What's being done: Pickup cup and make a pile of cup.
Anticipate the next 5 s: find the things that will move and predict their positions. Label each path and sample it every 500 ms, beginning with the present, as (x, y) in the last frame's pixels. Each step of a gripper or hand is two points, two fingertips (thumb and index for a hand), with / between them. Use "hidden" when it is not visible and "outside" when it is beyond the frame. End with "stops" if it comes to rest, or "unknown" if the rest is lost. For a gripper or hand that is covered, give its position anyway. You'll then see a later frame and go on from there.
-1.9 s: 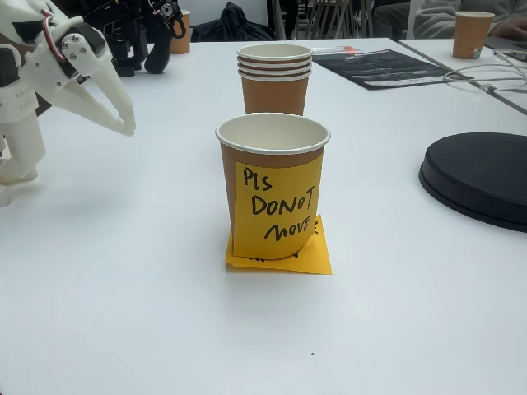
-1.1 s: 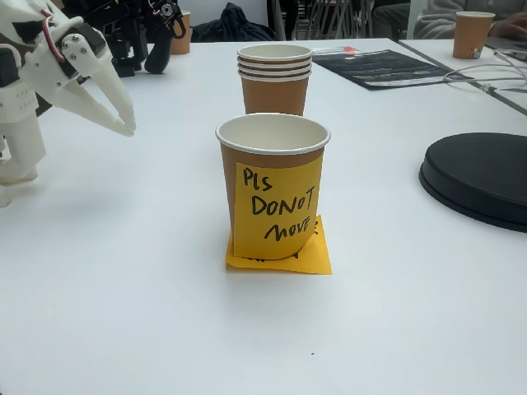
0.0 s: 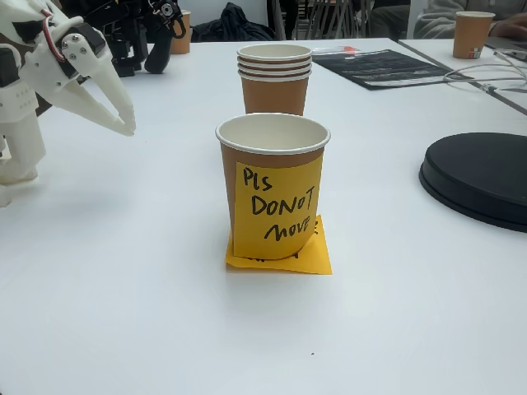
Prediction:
human hand on the left: outside outside (156, 30)/(176, 39) (160, 30)/(180, 39) (162, 27)/(182, 36) (162, 14)/(182, 23) (165, 3)/(184, 15) outside outside outside outside
gripper: (133, 137)/(133, 137) (133, 137)/(133, 137) (133, 137)/(133, 137) (133, 137)/(133, 137) (133, 137)/(133, 137) (133, 138)/(133, 138) (135, 114)/(135, 114) (168, 37)/(169, 37) outside outside (201, 6)/outside

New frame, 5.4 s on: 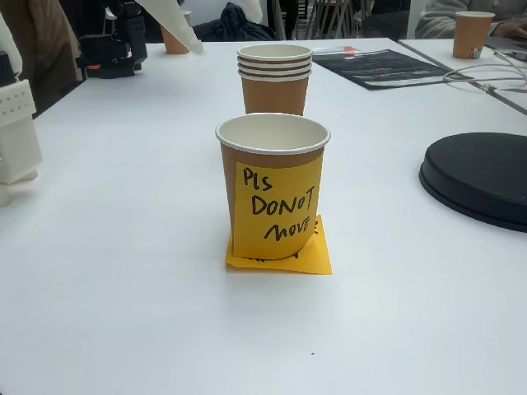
paper cup with yellow note: (273, 186) (273, 186) (273, 186) (273, 186) (273, 186) (273, 186) (273, 186) (273, 186) (273, 186) (273, 186) (256, 185)
human hand on the left: outside (178, 0)/(195, 3) (174, 2)/(190, 14) outside outside (161, 15)/(179, 24) outside outside (181, 13)/(200, 25) (181, 19)/(200, 31) (181, 20)/(197, 32)
gripper: (203, 56)/(256, 28) (207, 85)/(261, 66) (207, 113)/(262, 104) (224, 124)/(281, 116) (219, 120)/(275, 111) (192, 121)/(247, 114) (192, 135)/(246, 133) (190, 156)/(243, 161) (208, 169)/(262, 176) (206, 179)/(259, 188) (206, 177)/(209, 177)

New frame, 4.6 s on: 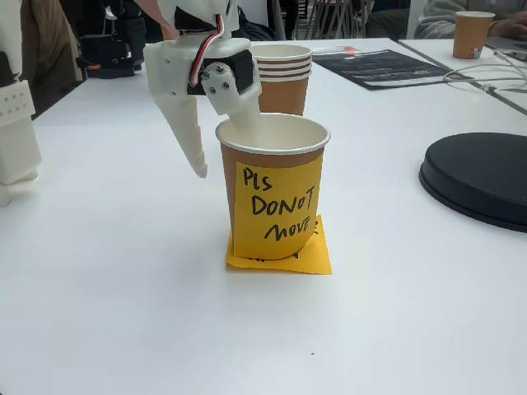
paper cup with yellow note: (273, 186) (251, 185) (250, 176) (265, 101) (264, 59) (258, 29) (251, 0) hidden (247, 0) (249, 0) (255, 0)
human hand on the left: (181, 20)/(200, 32) (181, 20)/(197, 32) (178, 4)/(195, 13) outside outside outside outside outside outside outside outside
gripper: (206, 179)/(259, 188) (207, 176)/(207, 176) (207, 175)/(207, 175) (225, 104)/(225, 104) (231, 36)/(231, 36) outside outside outside outside outside outside

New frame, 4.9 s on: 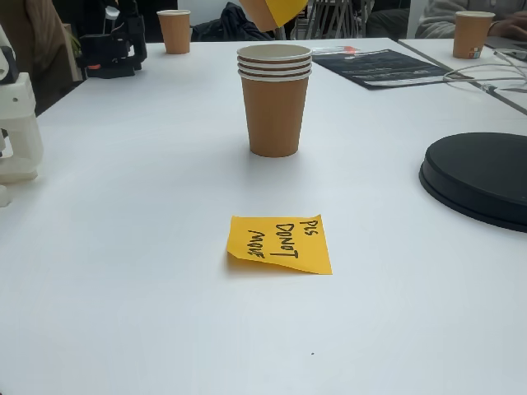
paper cup with yellow note: (258, 0) (245, 0) (240, 0) (242, 0) (242, 0) (242, 0) (245, 0) (254, 0) (257, 4) (258, 18) (257, 21)
gripper: outside outside outside (211, 2)/(211, 2) (218, 2)/(218, 2) outside outside outside (231, 7)/(231, 7) (232, 25)/(232, 25) (232, 32)/(242, 27)

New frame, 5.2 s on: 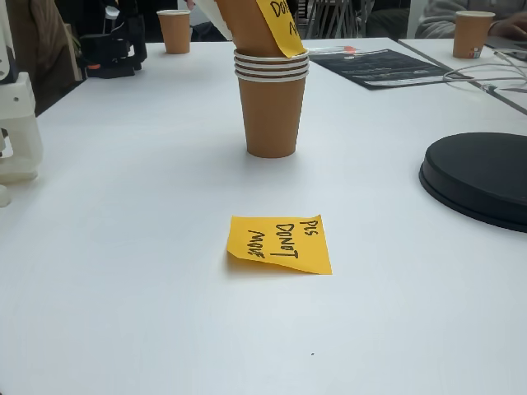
human hand on the left: outside outside outside outside outside outside outside (157, 0)/(177, 0) (156, 0)/(174, 0) (163, 0)/(181, 0) (171, 0)/(190, 3)
gripper: (232, 34)/(264, 19) (217, 59)/(261, 46) (210, 60)/(255, 47) (206, 23)/(250, 1) (175, 37)/(220, 17) (171, 26)/outside (163, 9)/outside (135, 35)/(181, 2) (124, 44)/(130, 40) (129, 36)/(129, 36) (160, 86)/(160, 86)

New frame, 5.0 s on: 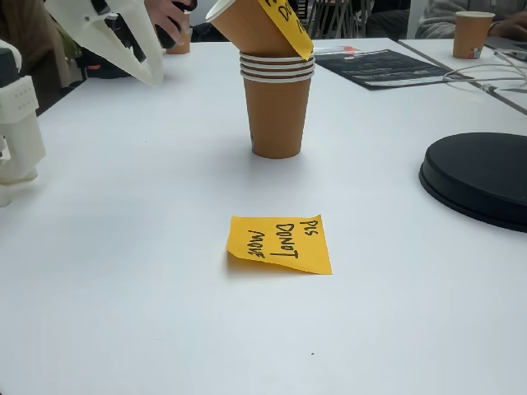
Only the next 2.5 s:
human hand on the left: (171, 0)/(190, 3) (168, 9)/(186, 19) (167, 13)/(185, 26) stops
gripper: (160, 86)/(160, 86) (148, 128)/(148, 128) (149, 134)/(149, 134) (149, 137)/(149, 137) (153, 127)/(153, 127) (154, 125)/(154, 125)

